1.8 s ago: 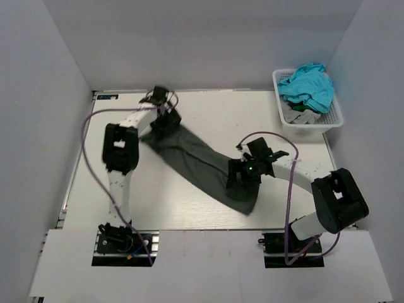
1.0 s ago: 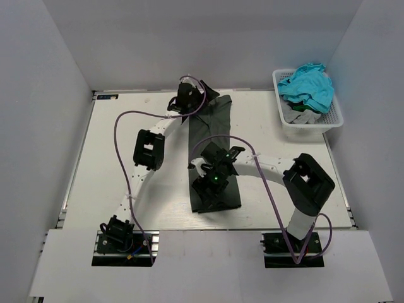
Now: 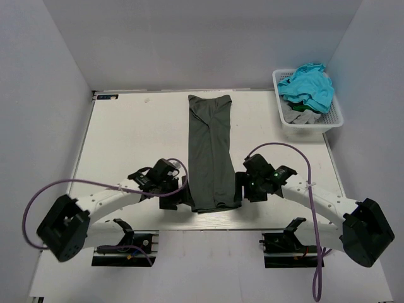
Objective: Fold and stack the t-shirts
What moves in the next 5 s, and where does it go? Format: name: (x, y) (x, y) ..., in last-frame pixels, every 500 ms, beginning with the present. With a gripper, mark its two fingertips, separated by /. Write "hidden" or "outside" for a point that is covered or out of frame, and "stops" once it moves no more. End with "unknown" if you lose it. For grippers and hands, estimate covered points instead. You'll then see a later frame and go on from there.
dark gray t-shirt: (211, 154) (211, 154) (211, 152) (211, 143) (211, 133) (210, 130) stops
robot's left gripper: (177, 208)/(194, 205) (194, 213)/(204, 213) (199, 209)/(199, 209) (202, 182)/(202, 182) (194, 148)/(194, 148) (191, 131)/(191, 131) (180, 114)/(197, 109) (171, 140)/(189, 133) (157, 152)/(176, 145) (149, 158)/(169, 151) (148, 161)/(168, 153)
robot's right gripper: (234, 200)/(250, 200) (232, 204)/(243, 204) (236, 203)/(236, 203) (231, 176)/(231, 176) (226, 140)/(226, 140) (225, 125)/(225, 125) (216, 109)/(231, 112) (216, 132)/(230, 131) (203, 138)/(217, 136) (200, 122)/(215, 120) (204, 109)/(220, 107)

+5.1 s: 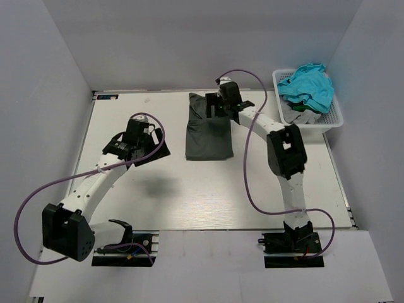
dark gray t-shirt: (210, 128) (210, 128) (210, 128) (211, 128) (209, 152) (207, 163) (204, 159) (203, 149) (202, 139) (201, 137) (199, 145)
robot's left gripper: (149, 160)/(169, 153) (175, 160)/(192, 156) (186, 159)/(193, 158) (193, 157)/(193, 157) (188, 186)/(188, 186) (188, 168)/(188, 168) (179, 153)/(179, 153) (179, 132)/(179, 132) (168, 116)/(185, 109) (187, 117)/(204, 110) (190, 148)/(206, 140)
robot's right gripper: (207, 111)/(224, 109) (227, 144)/(244, 145) (229, 153)/(241, 153) (230, 155)/(230, 155) (234, 182)/(234, 182) (233, 155)/(233, 155) (229, 144)/(229, 144) (226, 130)/(226, 130) (218, 106)/(233, 107) (212, 120)/(225, 120) (205, 153)/(216, 153)

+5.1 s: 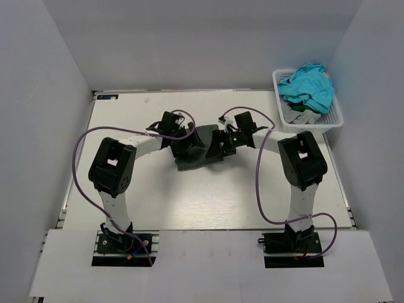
dark gray t-shirt: (198, 148) (196, 158) (196, 160) (196, 159) (196, 158) (196, 158) (190, 151) (153, 128) (125, 115) (119, 112) (119, 112)
robot's left gripper: (188, 154)/(203, 146) (175, 150)/(193, 143) (177, 154)/(194, 147) (173, 152)/(190, 145) (165, 145)/(184, 138) (169, 167)/(185, 163) (176, 150)/(176, 150) (136, 120)/(136, 120) (103, 113)/(103, 113) (88, 107)/(107, 103) (121, 126)/(141, 116)
robot's right gripper: (206, 157)/(217, 156) (201, 164)/(212, 158) (196, 175)/(205, 170) (197, 176)/(206, 171) (202, 146)/(215, 139) (216, 151)/(233, 148) (223, 150)/(241, 148) (224, 146)/(242, 145) (219, 140)/(235, 140) (217, 141)/(233, 141) (227, 153)/(243, 153)

